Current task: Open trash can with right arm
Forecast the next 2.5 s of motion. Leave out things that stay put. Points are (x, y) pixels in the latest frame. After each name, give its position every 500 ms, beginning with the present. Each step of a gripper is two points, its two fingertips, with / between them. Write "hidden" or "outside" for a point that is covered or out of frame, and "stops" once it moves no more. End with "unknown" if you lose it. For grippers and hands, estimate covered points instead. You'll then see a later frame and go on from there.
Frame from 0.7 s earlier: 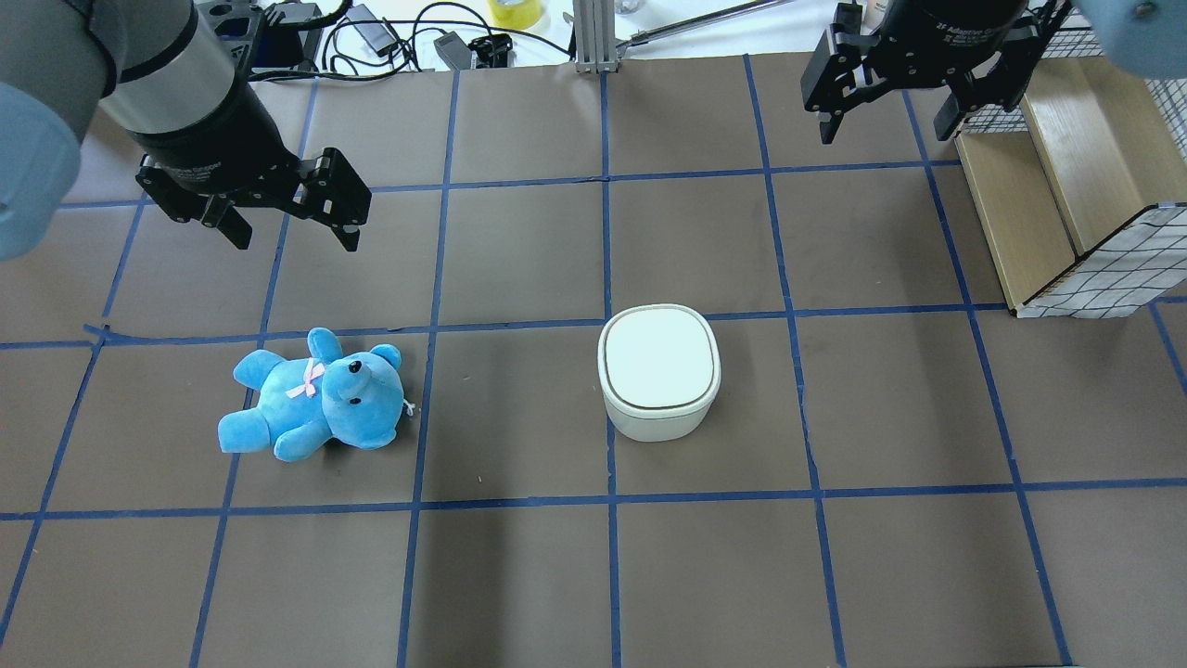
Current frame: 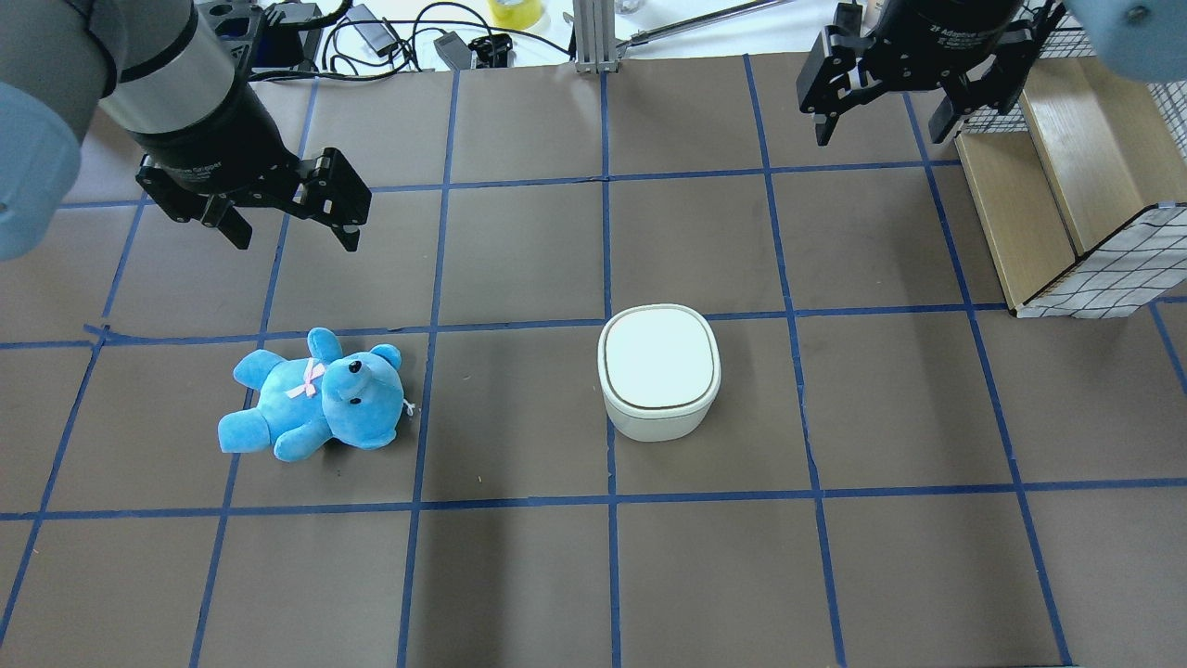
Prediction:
white trash can lid: (658, 356) (658, 356) (658, 356) (658, 356) (654, 358) (634, 345)
robot's right gripper: (822, 138)/(927, 137) (720, 198)/(770, 197) (675, 297)/(675, 297) (681, 360)/(681, 360) (684, 366)/(684, 366) (675, 294)/(733, 292)

